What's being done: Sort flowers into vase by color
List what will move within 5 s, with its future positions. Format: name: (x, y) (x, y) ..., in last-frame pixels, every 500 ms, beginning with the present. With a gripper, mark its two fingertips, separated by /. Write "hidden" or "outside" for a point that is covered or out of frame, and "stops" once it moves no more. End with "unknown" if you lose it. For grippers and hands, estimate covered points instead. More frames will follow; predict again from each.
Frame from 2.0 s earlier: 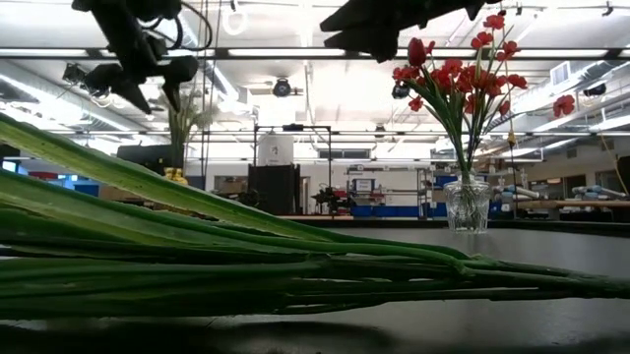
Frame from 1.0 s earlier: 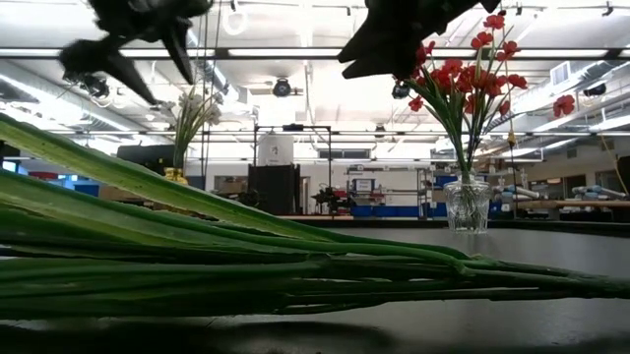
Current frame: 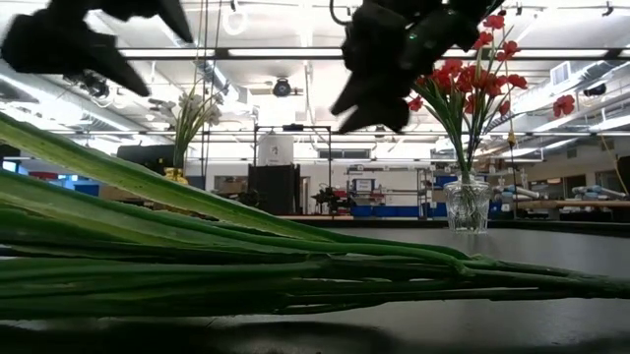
white tulip with long stem: hidden hidden hidden hidden hidden (587, 268) (489, 205) (367, 125) (282, 72) hidden (124, 41)
white flower bunch with long green leaves: (192, 250) (192, 250) (192, 250) (186, 246) (175, 241) (165, 235) (153, 231) (140, 228) (133, 226) stops
left gripper: (149, 95)/(192, 42) (291, 85)/(309, 18) (353, 81)/(378, 8) (350, 84)/(383, 11) (350, 79)/(381, 6) (350, 74)/(379, 1) outside outside outside outside outside

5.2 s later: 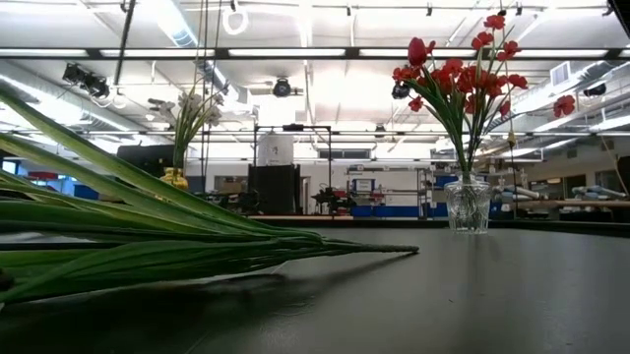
white tulip with long stem: (124, 41) (123, 34) (124, 29) (126, 33) (124, 37) (137, 37) (178, 37) (209, 42) (225, 52) (238, 50) (200, 51)
left gripper: outside outside outside outside outside outside outside outside (233, 53)/(239, 49) (243, 64)/(245, 58) (205, 63)/(208, 57)
right gripper: outside outside outside outside outside (341, 0)/(343, 5) outside outside outside (324, 10)/(329, 19) (337, 24)/(342, 32)

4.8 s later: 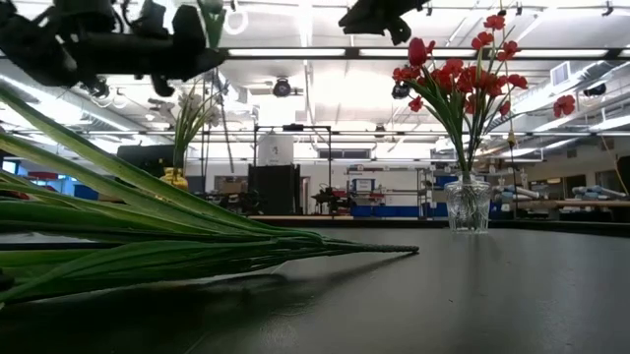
white tulip with long stem: (216, 51) (184, 48) (170, 46) (166, 60) (168, 85) (169, 107) (163, 108) (158, 110) (151, 114) (155, 115) (172, 122)
left gripper: (222, 62)/(225, 56) (189, 62)/(192, 56) (172, 62)/(177, 57) (166, 73)/(171, 68) (167, 95)/(173, 91) (167, 115)/(175, 110) (166, 124)/(181, 116) (166, 132)/(186, 122) (160, 149)/(183, 140) (160, 138)/(183, 129) (163, 97)/(185, 90)
right gripper: (339, 24)/(344, 31) (337, 28)/(341, 35) (339, 32)/(343, 39) (339, 31)/(343, 39) (338, 30)/(343, 38) (339, 31)/(343, 39) (344, 39)/(348, 48) (348, 48)/(352, 56) (346, 57)/(350, 66) (335, 60)/(338, 71) (329, 28)/(332, 37)

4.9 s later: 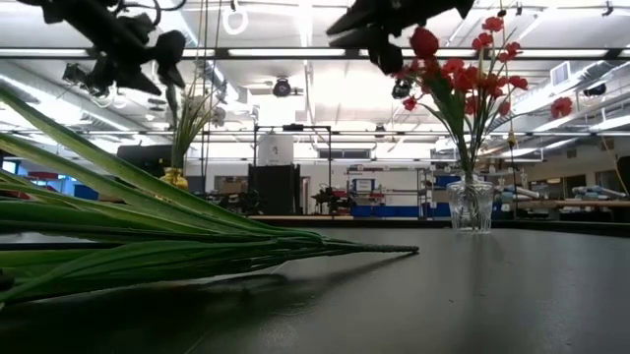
left gripper: (161, 94)/(184, 88) (168, 105)/(190, 99) (167, 79)/(188, 70) (183, 64)/(196, 52) (233, 70)/(245, 52) outside outside outside (20, 58)/(33, 54) (29, 62)/(42, 53) (44, 68)/(57, 52)
right gripper: (326, 33)/(329, 44) (341, 6)/(345, 9) (348, 0)/(351, 1) outside outside (423, 0)/(430, 12) outside (376, 31)/(393, 50) (325, 138)/(349, 154) (305, 206)/(332, 220) (315, 231)/(339, 243)

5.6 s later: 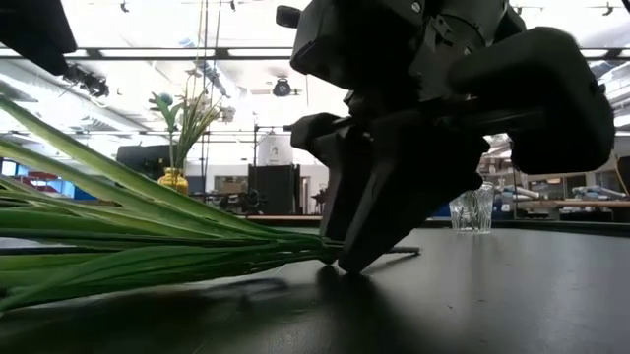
white flower bunch with long green leaves: (133, 232) (157, 226) (268, 170) (259, 30) (310, 6) hidden hidden (266, 28) (221, 51) (173, 54) (199, 54)
left gripper: (63, 75)/(76, 50) (112, 83)/(129, 60) (112, 104)/(155, 79) (150, 69)/(188, 33) outside outside outside outside (218, 56)/(226, 50) (175, 71)/(183, 69) (202, 73)/(209, 68)
right gripper: (327, 262)/(348, 270) (340, 254)/(348, 260) (340, 164)/(345, 168) (290, 54)/(294, 58) outside outside outside (298, 35)/(305, 54) (329, 86)/(335, 102) (315, 88)/(323, 102) (305, 83)/(314, 98)

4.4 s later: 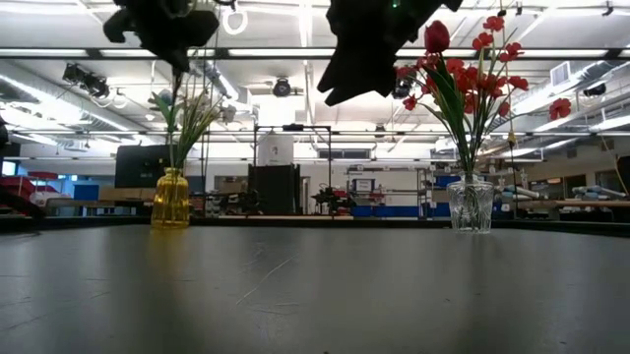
white flower bunch with long green leaves: (178, 54) (187, 54) (215, 57) (195, 63) (195, 74) (196, 86) (185, 92) (176, 103) (172, 112) (170, 118) (171, 119)
left gripper: (180, 73)/(188, 71) (190, 71)/(197, 67) (218, 79)/(224, 73) (196, 84)/(201, 79) (197, 98)/(203, 92) (197, 110)/(203, 104) (182, 113)/(189, 109) (174, 120)/(181, 117) (162, 130)/(178, 124) (145, 123)/(169, 116) (134, 123)/(161, 115)
right gripper: (319, 89)/(327, 104) (305, 84)/(314, 98) (306, 85)/(315, 99) (309, 89)/(318, 103) (309, 90)/(318, 104) (309, 91)/(319, 105) (311, 94)/(321, 107) (311, 94)/(322, 107) (308, 90)/(319, 105) (306, 83)/(318, 100) (316, 82)/(328, 100)

